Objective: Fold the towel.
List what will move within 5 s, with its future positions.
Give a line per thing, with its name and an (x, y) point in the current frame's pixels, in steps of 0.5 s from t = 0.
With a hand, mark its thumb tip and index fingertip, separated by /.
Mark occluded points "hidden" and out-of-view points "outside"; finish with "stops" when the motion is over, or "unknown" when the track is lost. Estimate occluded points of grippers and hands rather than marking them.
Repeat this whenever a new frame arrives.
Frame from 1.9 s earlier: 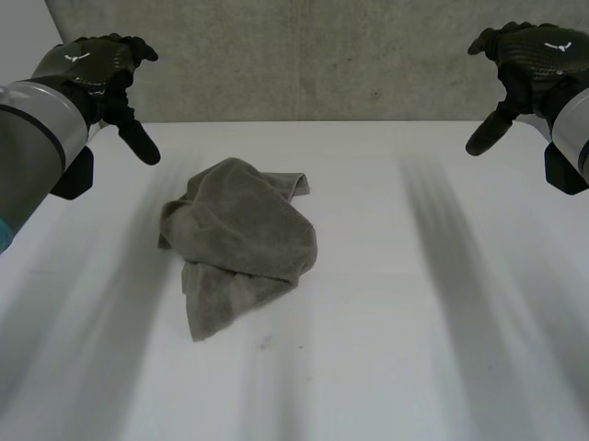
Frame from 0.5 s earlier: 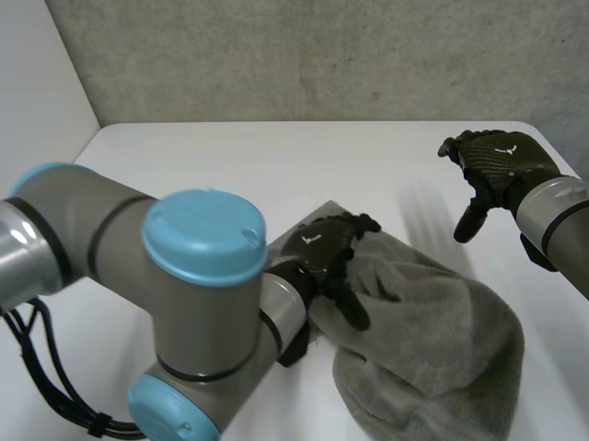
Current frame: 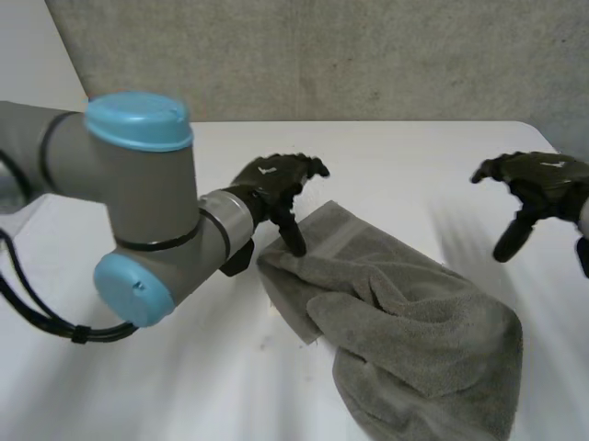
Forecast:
gray towel: (411, 334) (411, 334) (344, 259) (307, 253) (304, 290) (281, 234) (258, 177) (241, 147) (232, 158) (223, 170) (248, 190)
left hand: (300, 253)/(327, 175) (289, 303)/(323, 258) (238, 263)/(259, 235) (196, 279)/(215, 241) (172, 296)/(197, 236) (155, 188)/(174, 147) (139, 79)/(150, 58) (124, 31)/(132, 18) (112, 73)/(122, 52) (99, 116)/(113, 85) (118, 145)/(129, 113)
right hand: (500, 257)/(474, 180) (487, 347)/(455, 292) (447, 283)/(421, 247) (434, 301)/(389, 255) (459, 336)/(388, 267) (475, 210)/(427, 166) (492, 85)/(466, 65) (469, 23)/(457, 15) (389, 58)/(376, 41) (308, 94)/(295, 67) (282, 155)/(265, 124)

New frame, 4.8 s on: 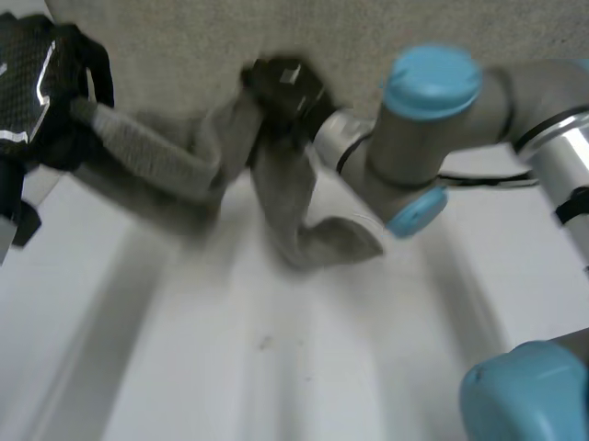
gray towel: (217, 176) (295, 211) (308, 221) (305, 225) (294, 219) (301, 216) (294, 163) (282, 115) (321, 215) (308, 209) (345, 263)
left hand: (92, 141)/(107, 106) (156, 151)/(162, 125) (159, 162)/(165, 137) (146, 173)/(155, 147) (140, 176)/(149, 149) (127, 171)/(137, 145) (120, 123)/(130, 95) (126, 90)/(134, 62) (136, 202)/(143, 184) (123, 207)/(133, 188) (107, 280)/(121, 257)
right hand: (260, 115)/(246, 83) (316, 214)/(293, 185) (350, 262)/(330, 223) (379, 296)/(365, 245) (408, 246)/(398, 212) (461, 205)/(440, 181) (461, 166)/(436, 143) (425, 146)/(406, 129) (432, 272)/(413, 259) (472, 256)/(457, 238) (562, 255)/(534, 233)

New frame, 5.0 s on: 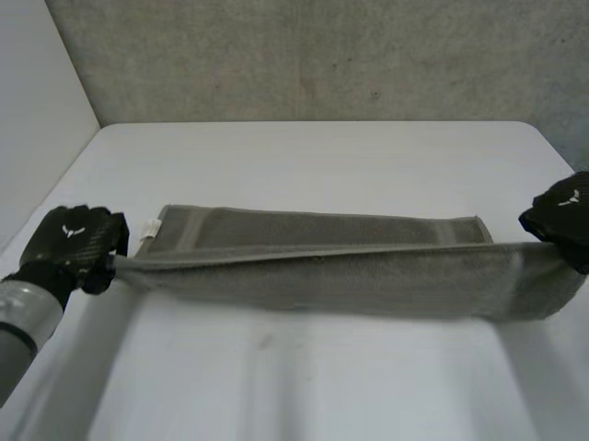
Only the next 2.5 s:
gray towel: (345, 263) (337, 259) (328, 255) (319, 252) (316, 259) (313, 266)
left hand: (107, 280)/(121, 257) (127, 275)/(142, 232) (147, 270)/(162, 207) (168, 266)/(182, 182) (168, 263)/(181, 178) (168, 262)/(179, 175)
right hand: (562, 255)/(534, 233) (544, 267)/(519, 244) (525, 278)/(504, 255) (506, 289)/(489, 266) (360, 287)/(346, 263) (244, 285)/(231, 262)

